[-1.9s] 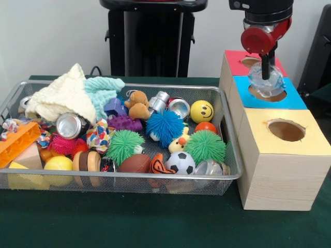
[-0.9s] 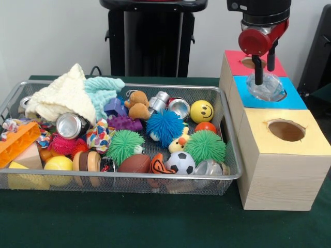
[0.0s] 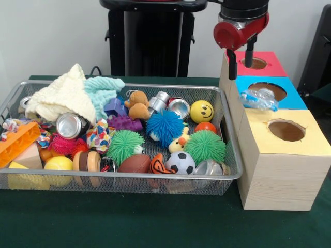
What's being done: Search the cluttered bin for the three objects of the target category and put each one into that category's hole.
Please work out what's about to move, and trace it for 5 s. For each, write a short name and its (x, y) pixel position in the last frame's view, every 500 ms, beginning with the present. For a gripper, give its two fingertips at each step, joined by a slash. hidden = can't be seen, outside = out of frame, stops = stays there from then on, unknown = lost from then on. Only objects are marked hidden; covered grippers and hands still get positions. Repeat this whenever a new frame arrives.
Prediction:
gripper: (246, 67)/(235, 76) (241, 65)/(229, 74) (242, 64)/(231, 73) (238, 68)/(225, 78) (234, 71)/(221, 81) (244, 75)/(231, 86) (244, 80)/(231, 90) (245, 84)/(232, 95) (256, 93)/(244, 104) (258, 97)/(245, 109) (250, 103)/(249, 104)

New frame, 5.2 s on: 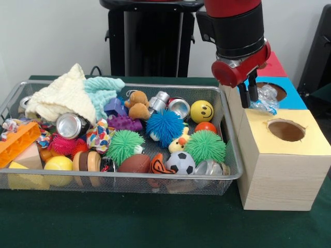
crushed clear plastic bottle: (263, 100) (262, 99) (262, 97) (263, 96) (265, 95) (269, 93) (272, 92) (270, 92) (267, 92) stops
gripper: (250, 103)/(249, 104) (249, 102)/(248, 103) (248, 98)/(247, 99) (249, 97)/(248, 98) (251, 97)/(250, 98) (260, 94)/(259, 94) (261, 95)/(260, 96) (258, 91)/(254, 96) (258, 88)/(248, 101) stops

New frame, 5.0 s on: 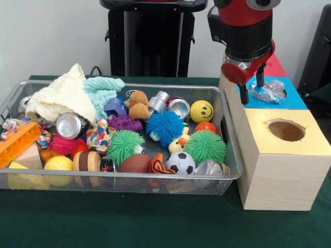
gripper: (258, 88)/(248, 100) (260, 79)/(250, 93) (263, 73)/(253, 87) (263, 74)/(254, 87) (261, 76)/(251, 90) (260, 85)/(249, 98) (260, 85)/(249, 99) (258, 85)/(248, 98) (248, 78)/(238, 91) (242, 70)/(231, 84) (236, 69)/(225, 83)

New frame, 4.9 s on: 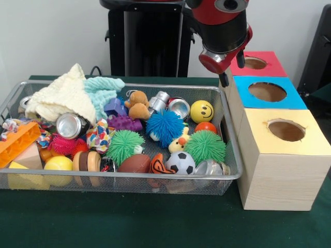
gripper: (238, 69)/(227, 83) (204, 62)/(191, 75) (160, 63)/(144, 75) (140, 87)/(122, 97) (144, 100)/(126, 110) (152, 103)/(135, 113) (153, 104)/(137, 114) (154, 104)/(138, 114) (172, 104)/(156, 114) (195, 101)/(182, 112) (197, 102)/(183, 113)

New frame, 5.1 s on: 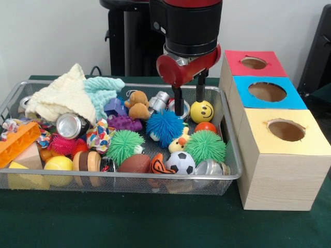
gripper: (197, 102)/(183, 113) (195, 102)/(181, 113) (194, 103)/(180, 113) (188, 105)/(173, 116) (181, 107)/(165, 117) (192, 113)/(177, 124) (208, 120)/(193, 132) (206, 128)/(192, 140) (200, 137)/(187, 149) (203, 141)/(189, 153) (206, 144)/(193, 157)

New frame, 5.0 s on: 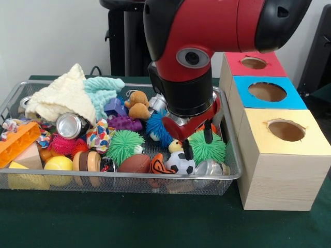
green spiky ball: (205, 148) (206, 148) (206, 148) (205, 148) (205, 148) (205, 149) (206, 151) (206, 150) (196, 144) (172, 127) (156, 116)
yellow plush chick: (179, 142) (179, 142) (179, 142) (179, 142) (179, 142) (179, 142) (179, 143) (179, 143) (176, 142) (165, 139) (162, 147)
gripper: (206, 144)/(193, 157) (206, 148)/(194, 161) (208, 145)/(196, 158) (212, 132)/(201, 146) (210, 134)/(199, 148) (212, 141)/(201, 154) (209, 156)/(209, 156) (209, 156)/(209, 156) (193, 141)/(193, 141) (170, 115)/(170, 115) (156, 106)/(156, 106)

